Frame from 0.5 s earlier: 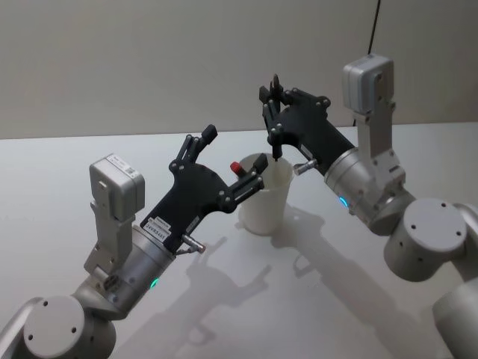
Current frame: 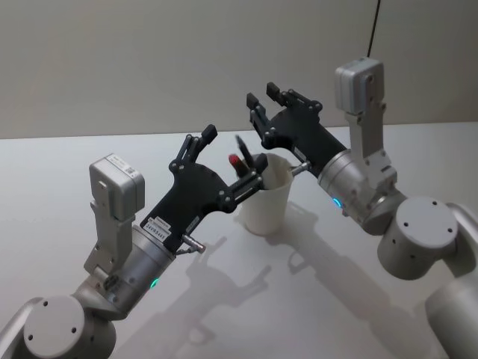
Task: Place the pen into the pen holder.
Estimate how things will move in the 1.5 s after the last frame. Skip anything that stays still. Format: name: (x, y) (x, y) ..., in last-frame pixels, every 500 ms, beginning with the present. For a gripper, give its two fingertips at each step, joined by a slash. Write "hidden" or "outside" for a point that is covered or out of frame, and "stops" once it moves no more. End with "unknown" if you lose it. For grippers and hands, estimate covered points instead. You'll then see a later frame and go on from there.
black pen: (254, 174) (265, 178) stops
robot's right gripper: (251, 100)/(266, 91) (238, 104)/(274, 84) (236, 103)/(282, 78) (237, 102)/(283, 76)

